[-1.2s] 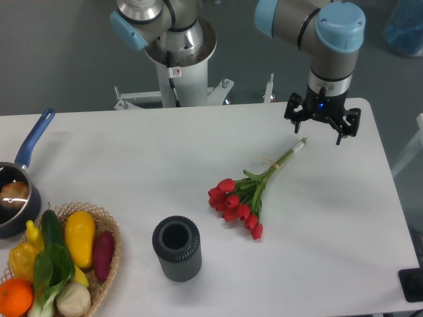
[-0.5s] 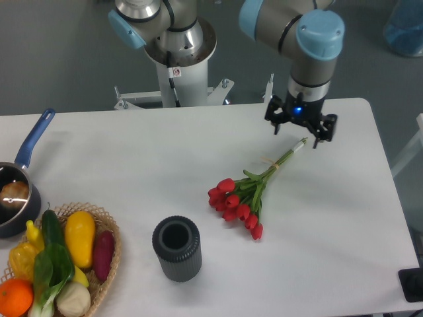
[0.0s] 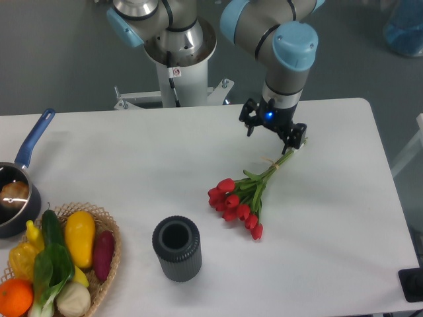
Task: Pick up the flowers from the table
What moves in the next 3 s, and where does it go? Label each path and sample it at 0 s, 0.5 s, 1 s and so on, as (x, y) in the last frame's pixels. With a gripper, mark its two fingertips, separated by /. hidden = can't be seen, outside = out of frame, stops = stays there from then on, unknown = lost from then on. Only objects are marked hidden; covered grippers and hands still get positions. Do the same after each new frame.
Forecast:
bunch of red tulips: (254, 188) (254, 188) (254, 188) (254, 188) (256, 186) (274, 184) (298, 180)
gripper: (284, 149)/(252, 133) (280, 171)/(250, 152) (273, 188)/(245, 169) (266, 195)/(238, 177) (254, 186)/(249, 182) (277, 181)/(277, 181) (307, 173)/(307, 173)

